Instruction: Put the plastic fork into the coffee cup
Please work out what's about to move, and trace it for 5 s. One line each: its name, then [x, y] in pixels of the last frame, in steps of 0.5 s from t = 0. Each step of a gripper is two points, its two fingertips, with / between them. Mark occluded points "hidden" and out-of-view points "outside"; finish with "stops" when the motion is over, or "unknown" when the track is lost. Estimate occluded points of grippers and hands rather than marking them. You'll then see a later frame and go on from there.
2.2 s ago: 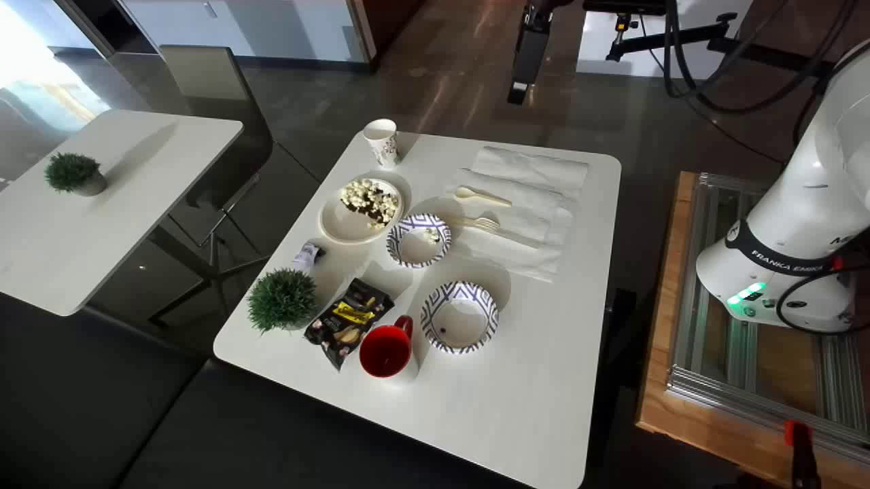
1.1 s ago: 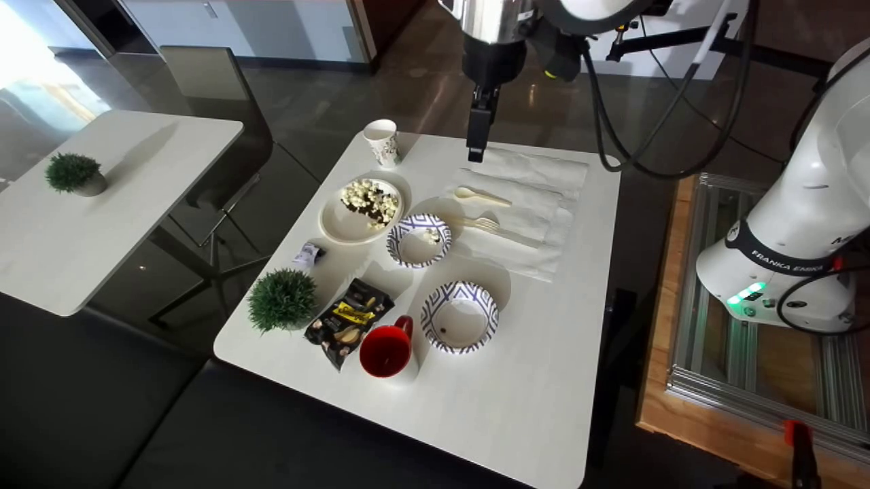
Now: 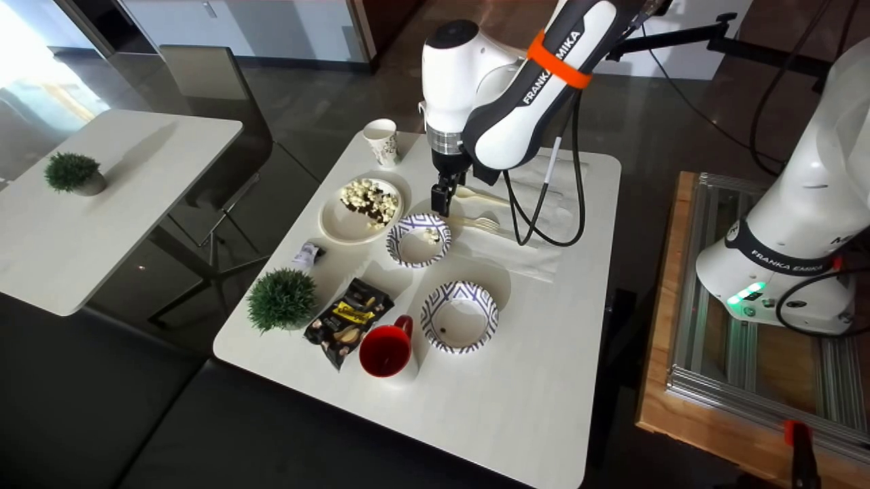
gripper: [459, 185]/[444, 214] [461, 179]/[444, 207] [472, 187]/[458, 215] [470, 202]/[464, 216] [470, 209]/[465, 224] stops

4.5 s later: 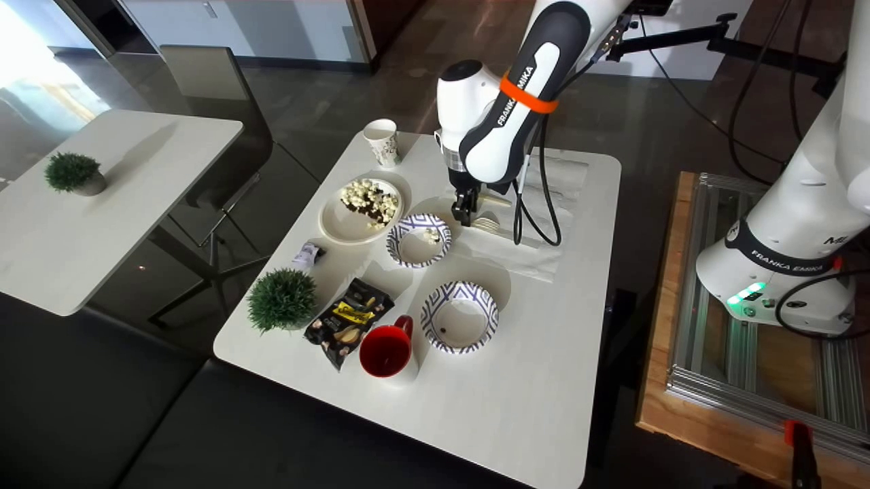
cream plastic fork: [473, 221] [473, 221] [473, 221] [473, 221] [474, 219] [468, 197] [455, 167] [441, 142] [417, 125] [391, 109] [366, 94]
gripper: [472, 211]/[466, 225] [471, 213]/[466, 226] [472, 215]/[467, 226] [471, 218]/[468, 226] [470, 221]/[469, 224] [471, 199]/[470, 203] [450, 162]/[447, 165] [442, 140]/[438, 142] [426, 124]/[423, 126] [392, 102]/[388, 103] [366, 95]/[362, 96]

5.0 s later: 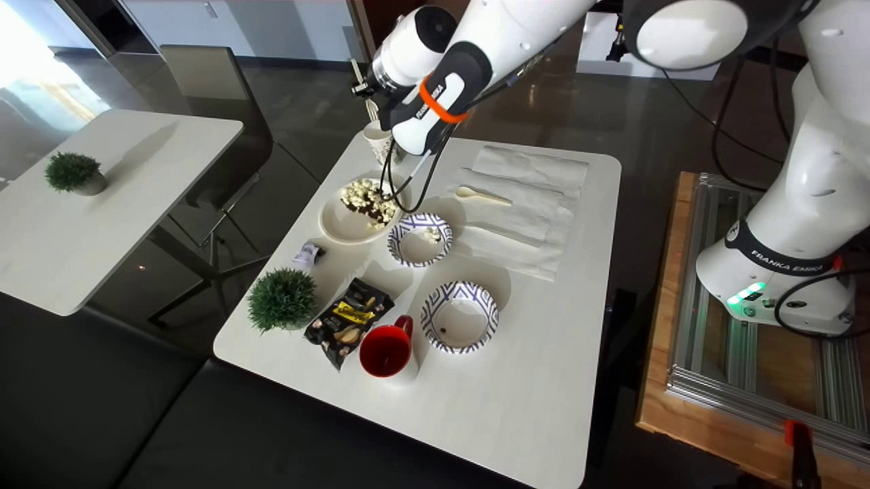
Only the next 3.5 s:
cream plastic fork: [366, 94] [367, 100] [367, 106] [369, 112] [374, 129] [376, 135] stops
gripper: [366, 95]/[362, 96] [370, 102]/[366, 103] [374, 104]/[370, 105] [369, 112]/[365, 113] [374, 118]/[370, 119] [378, 104]/[357, 110] [374, 68]/[341, 80] [377, 31]/[348, 51]

